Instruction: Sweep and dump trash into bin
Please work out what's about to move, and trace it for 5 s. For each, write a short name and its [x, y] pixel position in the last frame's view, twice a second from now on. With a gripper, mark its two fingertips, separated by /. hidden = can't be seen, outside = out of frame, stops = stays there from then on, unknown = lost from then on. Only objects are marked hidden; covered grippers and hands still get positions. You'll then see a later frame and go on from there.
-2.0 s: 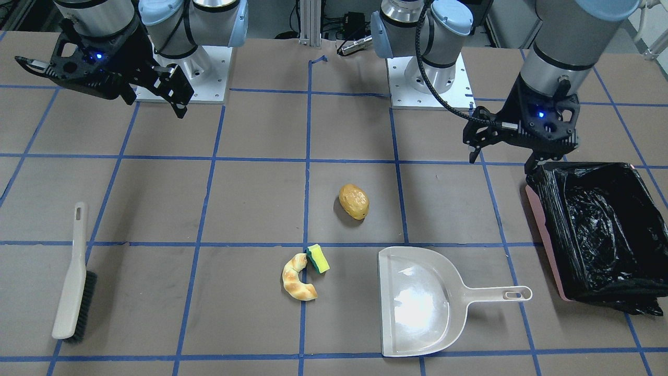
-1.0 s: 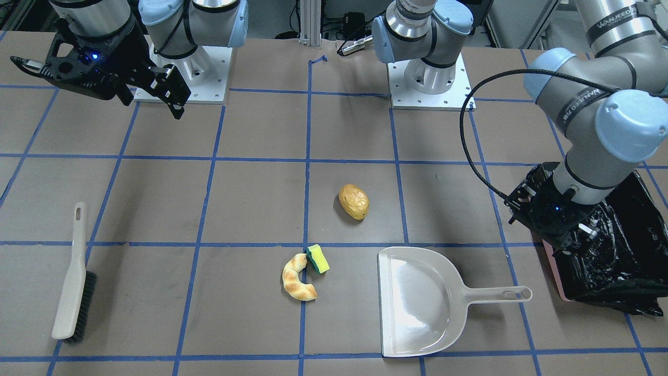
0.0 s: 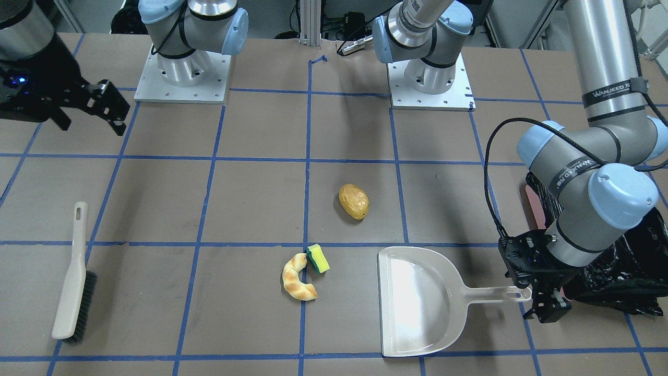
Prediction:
white hand brush: [74, 284] [74, 284] [74, 284] [74, 284] [74, 284] [73, 284] [71, 284] [69, 286] [99, 289] [188, 276] [245, 265]
white dustpan: [427, 300] [427, 300] [427, 300] [423, 304] [420, 308] [417, 306] [415, 299] [417, 303] [424, 299] [417, 292] [413, 288]
robot's left gripper: [525, 319]/[507, 279] [515, 315]/[500, 276] [511, 312]/[496, 278] [507, 308]/[496, 285] [505, 304]/[497, 289] [493, 298]/[488, 283] [494, 293]/[489, 278] [504, 297]/[499, 282] [504, 291]/[499, 276] [494, 291]/[489, 276] [487, 289]/[483, 274]
robot's right gripper: [122, 133]/[71, 127] [69, 178]/[15, 181] [71, 207]/[22, 214] [87, 222]/[43, 228] [93, 227]/[52, 233] [89, 229]/[62, 232] [85, 230]/[72, 231] [88, 232]/[76, 233] [145, 237]/[133, 237] [224, 224]/[213, 223] [276, 203]/[266, 200]

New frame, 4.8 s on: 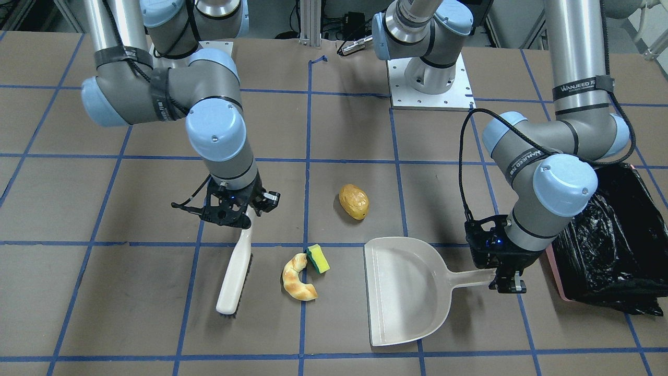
white hand brush: [237, 269] [254, 260] [271, 250] [289, 240] [323, 253] [352, 263] [359, 258] [366, 253] [343, 225] [320, 197] [311, 180]
curved croissant: [296, 279] [298, 280] [299, 280] [300, 281] [339, 291] [374, 301] [382, 305] [391, 310] [391, 307] [391, 304] [390, 301]
yellow-green sponge: [317, 259] [318, 259] [319, 260] [320, 260] [350, 269] [380, 277] [400, 285] [420, 292] [421, 290] stops
robot's right gripper: [257, 212]/[246, 210] [293, 194]/[283, 192] [310, 188]/[300, 185] [325, 193]/[315, 190] [352, 205]/[342, 203] [389, 213]/[379, 210] [410, 212]/[400, 209] [393, 197]/[383, 193] [357, 170]/[346, 166] [333, 137]/[322, 133] [331, 134]/[321, 131]

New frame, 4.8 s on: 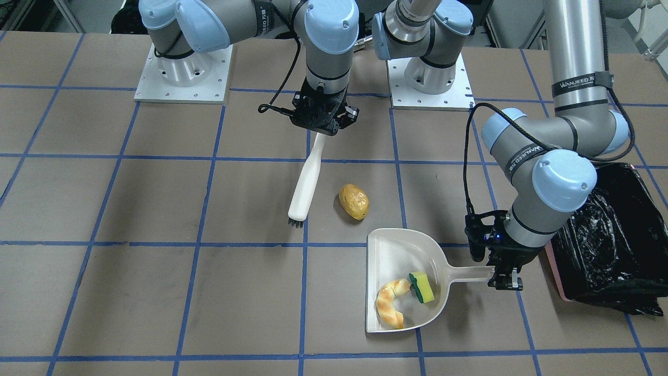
white hand brush: [307, 182] [317, 178] [326, 175] [336, 172] [337, 169] [336, 166] [346, 169] [357, 171] [361, 189] [356, 194] [345, 190]
white dustpan: [412, 279] [411, 276] [410, 273] [409, 271] [409, 270] [409, 270] [409, 269] [408, 267] [404, 248] [408, 243] [416, 248]
curved croissant: [390, 303] [389, 300] [388, 296] [387, 293] [387, 292] [387, 292] [387, 290] [386, 288] [383, 269] [387, 263] [395, 268]
yellow-green sponge: [422, 287] [421, 284] [420, 281] [419, 278] [419, 278] [419, 278] [418, 276] [416, 275] [415, 264] [419, 261] [427, 266]
golden potato: [354, 202] [354, 202] [354, 202] [354, 202] [354, 202] [354, 202] [358, 204] [362, 207] [395, 224] [414, 233] [423, 238]
robot's left gripper: [488, 287]/[485, 272] [485, 284]/[483, 270] [484, 281]/[482, 267] [483, 281]/[482, 268] [483, 281]/[482, 268] [483, 282]/[482, 268] [483, 282]/[482, 268] [482, 281]/[481, 267] [476, 264]/[475, 251] [475, 261]/[474, 249] [483, 263]/[482, 250]
robot's right gripper: [328, 132]/[318, 129] [338, 132]/[328, 130] [347, 129]/[337, 127] [356, 130]/[347, 127] [356, 130]/[348, 127] [360, 127]/[352, 124] [367, 125]/[359, 121] [385, 135]/[377, 130] [391, 150]/[382, 146] [398, 162]/[389, 158] [387, 142]/[378, 137]

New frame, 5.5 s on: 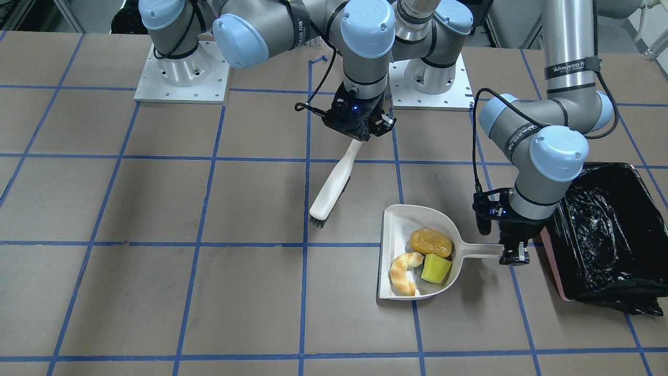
white hand brush: [334, 186] [225, 242] [137, 263] [100, 275] [78, 284] [63, 291] [70, 291] [76, 291] stops
white dustpan: [424, 253] [468, 250] [504, 243] [547, 234] [593, 225] [629, 216] [633, 208] [637, 201] [640, 197] [641, 197] [616, 210]
curved croissant: [403, 273] [448, 273] [487, 268] [537, 259] [590, 250] [632, 242] [634, 236] [636, 230] [638, 227] hidden hidden
yellow-green sponge: [435, 269] [482, 266] [520, 258] [567, 247] [617, 235] [656, 224] [656, 218] [657, 212] [645, 218] [615, 241] hidden
golden potato: [431, 242] [473, 237] [507, 228] [549, 218] [594, 209] [628, 202] hidden hidden hidden hidden hidden
robot's left gripper: [509, 265]/[506, 251] [550, 257]/[545, 243] [609, 236]/[601, 222] outside/[666, 196] outside outside outside outside outside outside outside
robot's right gripper: [346, 145]/[336, 141] [259, 184]/[247, 180] [135, 207]/[122, 205] [69, 220]/[56, 220] [83, 234]/[72, 233] [95, 236]/[83, 234] [100, 235]/[88, 235] [102, 236]/[90, 236] [105, 237]/[84, 236] [97, 224]/[54, 220] [78, 182]/[32, 172]

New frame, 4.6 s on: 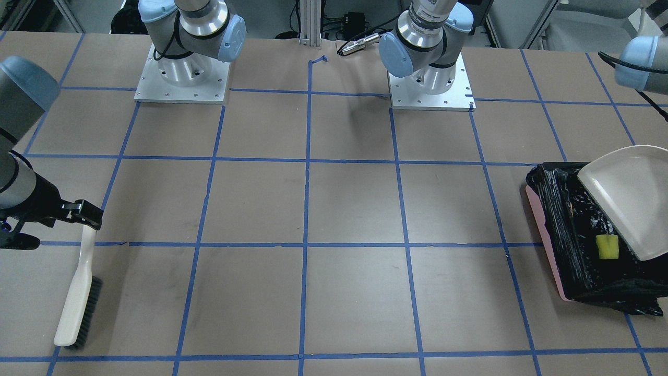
white dustpan: [641, 197] [607, 214] [573, 231] [506, 255] [470, 268] [453, 275] [436, 281] [429, 287] [430, 293] [427, 296] [424, 296]
robot's left gripper: outside outside [666, 220]/[654, 206] [582, 249]/[572, 234] [539, 261]/[531, 245] [528, 283]/[522, 267] [511, 289]/[506, 274] [509, 292]/[504, 277] [509, 298]/[504, 283] [506, 302]/[501, 287] [501, 300]/[497, 285]
robot's right gripper: [90, 214]/[46, 209] [86, 173]/[39, 161] [148, 151]/[100, 139] [172, 150]/[125, 140] [172, 153]/[125, 143] [171, 156]/[123, 146] [172, 158]/[125, 148] [173, 160]/[126, 151] [173, 161]/[126, 151] [173, 164]/[126, 154] [172, 166]/[126, 156]

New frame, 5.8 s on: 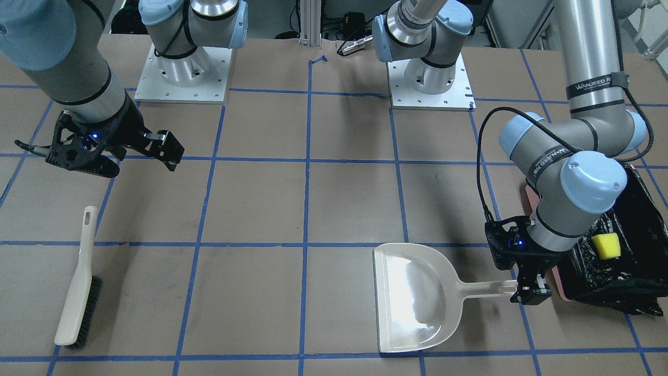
robot's left gripper: [509, 302]/[499, 272] [543, 285]/[530, 252] [582, 256]/[562, 221] [588, 249]/[567, 215] [596, 249]/[570, 209] [600, 246]/[567, 206] [576, 236]/[526, 208] [538, 210]/[484, 198] [510, 171]/[460, 169] [503, 138]/[453, 138] [491, 136]/[440, 136]

